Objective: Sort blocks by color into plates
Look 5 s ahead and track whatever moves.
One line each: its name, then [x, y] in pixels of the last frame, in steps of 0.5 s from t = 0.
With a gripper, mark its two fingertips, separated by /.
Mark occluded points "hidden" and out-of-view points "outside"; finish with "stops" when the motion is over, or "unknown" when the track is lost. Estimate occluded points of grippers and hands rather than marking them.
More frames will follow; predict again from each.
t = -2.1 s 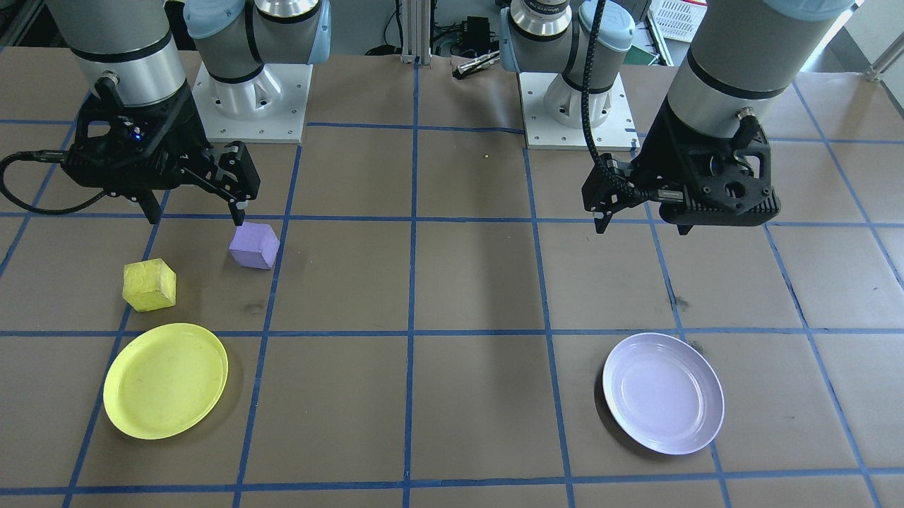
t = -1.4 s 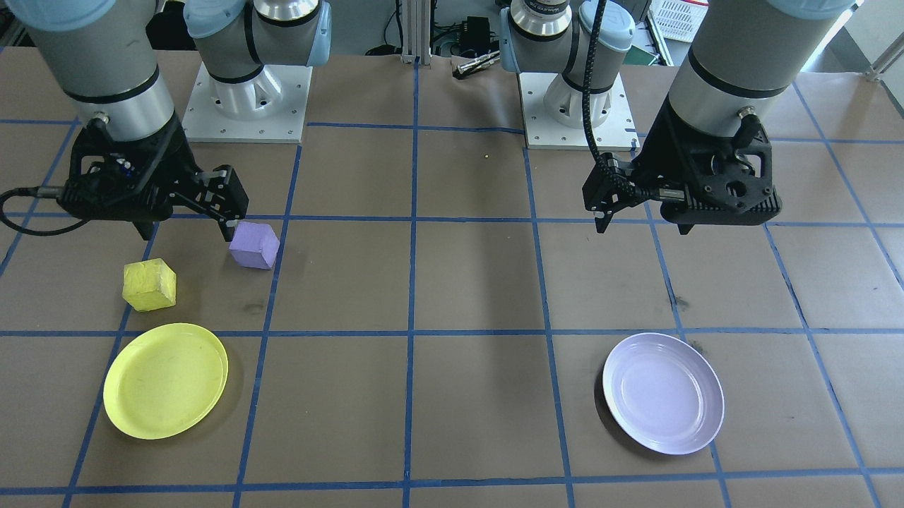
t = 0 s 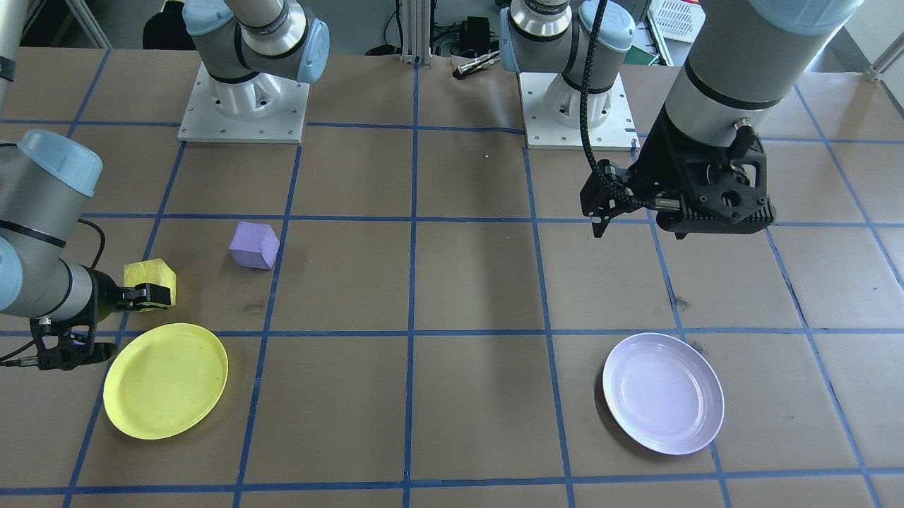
yellow block: [150, 285] [152, 285] [154, 284] [147, 289] [117, 306] [115, 332] [134, 365] [149, 376] [158, 381] stops
left gripper: [165, 282]/[169, 298] [168, 275]/[173, 288] [172, 269]/[176, 278] [166, 267]/[170, 275] [141, 277]/[144, 290] [139, 300]/[142, 315] [154, 334]/[157, 348] [167, 335]/[169, 349] [187, 311]/[189, 324] [220, 257]/[222, 268] [245, 227]/[248, 237]

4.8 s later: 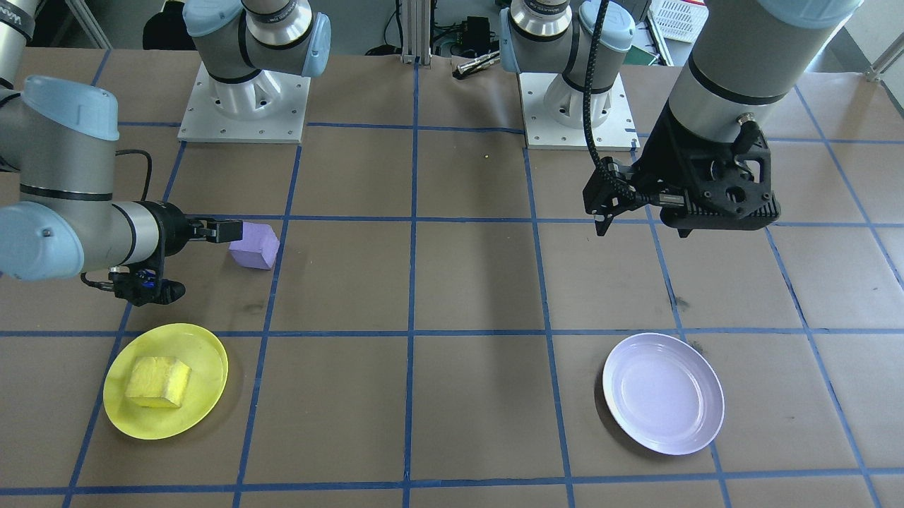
purple block: [254, 246] [254, 246] [255, 246] [256, 246] [257, 248] [259, 251] [287, 253] [353, 256] [398, 265] [444, 274] [458, 280]
left gripper: [239, 226]/[242, 234] [254, 229]/[256, 240] [265, 236]/[268, 247] [276, 243]/[279, 254] [277, 247]/[279, 258] [275, 250]/[276, 262] [302, 253]/[299, 265] [370, 258]/[363, 270] [418, 268]/[410, 280] [465, 279]/[457, 290] [435, 283]/[409, 296]
right gripper: [600, 236]/[684, 237] [600, 236]/[684, 238] [600, 235]/[683, 238] [600, 234]/[682, 237] [601, 234]/[684, 237] [602, 233]/[685, 236] [604, 232]/[687, 235] [608, 232]/[691, 234] [617, 233]/[699, 234] [626, 234]/[706, 234] [602, 234]/[681, 233]

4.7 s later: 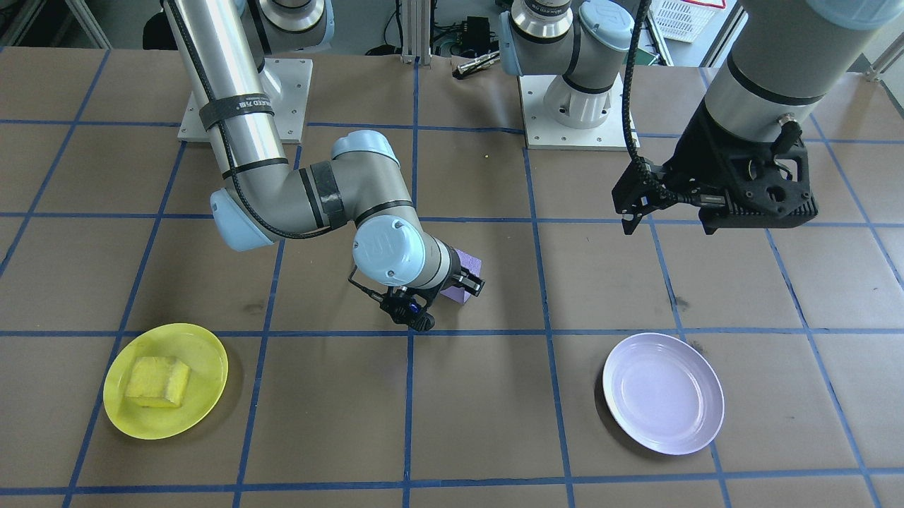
purple block: [459, 277] [458, 281] [457, 286] [456, 286] [456, 286] [456, 286] [456, 286] [456, 286] [456, 286] [472, 283] [490, 279]
left gripper: [482, 282]/[473, 294] [411, 284]/[375, 298] [341, 285]/[278, 302] [267, 266]/[190, 279] [196, 243]/[111, 251] [194, 243]/[109, 251] [192, 243]/[106, 250] [189, 241]/[103, 248] [185, 238]/[98, 242] [188, 233]/[101, 237] [191, 228]/[105, 233]
right gripper: [629, 234]/[709, 234] [588, 234]/[667, 232] [547, 233]/[625, 230] [516, 242]/[589, 244] [487, 254]/[554, 262] [468, 272]/[524, 274] [448, 290]/[493, 287] [435, 301]/[473, 295] [435, 298]/[473, 295] [450, 291]/[488, 291] [468, 284]/[505, 286]

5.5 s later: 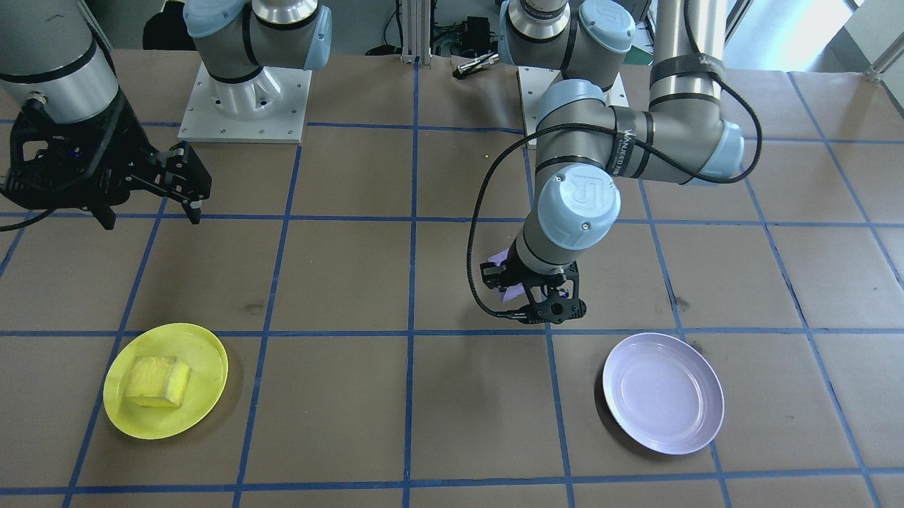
purple block: [509, 275] [605, 316] [674, 353] [676, 379] [673, 395] [668, 401] stops
right gripper: [486, 277]/[523, 281] [592, 313]/[610, 325] [667, 347]/[672, 365] [665, 378]/[670, 393] [654, 389]/[662, 407] [637, 386]/[649, 411] [622, 330]/[654, 349] [606, 264]/[663, 273] [593, 208]/[671, 208] stops

